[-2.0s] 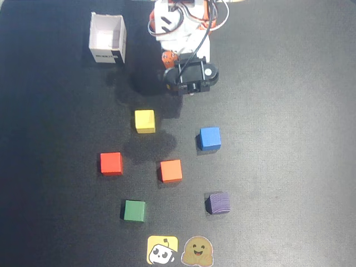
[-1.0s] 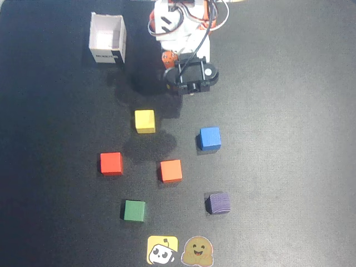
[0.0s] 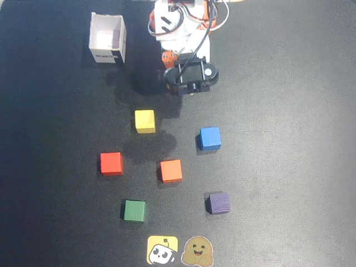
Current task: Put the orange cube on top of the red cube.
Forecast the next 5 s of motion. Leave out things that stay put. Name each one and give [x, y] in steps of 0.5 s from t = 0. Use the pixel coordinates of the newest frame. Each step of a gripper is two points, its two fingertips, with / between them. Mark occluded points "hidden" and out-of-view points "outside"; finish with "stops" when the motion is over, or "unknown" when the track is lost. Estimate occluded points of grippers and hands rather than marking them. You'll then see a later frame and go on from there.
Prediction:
orange cube: [171, 171] [171, 171] [171, 171] [171, 171] [171, 171] [171, 171] [171, 171] [171, 171] [171, 171] [174, 172] [140, 152]
gripper: [188, 91]/[187, 91] [188, 91]/[187, 91] [188, 91]/[187, 91] [188, 91]/[187, 91] [188, 95]/[183, 95] [188, 119]/[173, 118] [185, 157]/[164, 156] [183, 166]/[162, 165] [185, 165]/[167, 165] [183, 166]/[172, 166] [165, 153]/[153, 151]

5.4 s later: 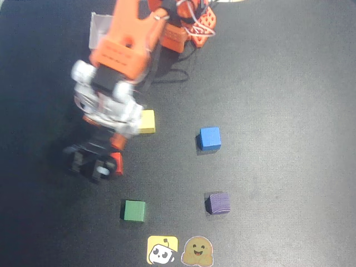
orange cube: [113, 136] [105, 135] [100, 140] [109, 154] [112, 159] [112, 160] [110, 159] stops
gripper: [128, 134]/[116, 129] [112, 130]/[100, 125] [111, 136]/[99, 133] [118, 146]/[106, 143] [121, 153]/[109, 151] [122, 154]/[109, 151] [122, 154]/[102, 148] [121, 153]/[101, 147] [122, 143]/[108, 140] [156, 124]/[156, 124] [178, 106]/[177, 106]

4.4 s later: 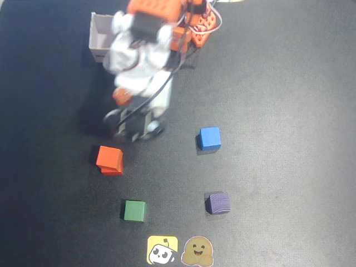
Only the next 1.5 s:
gripper: [146, 128]/[146, 128] [175, 110]/[175, 110] [183, 102]/[183, 102] [183, 92]/[182, 92]

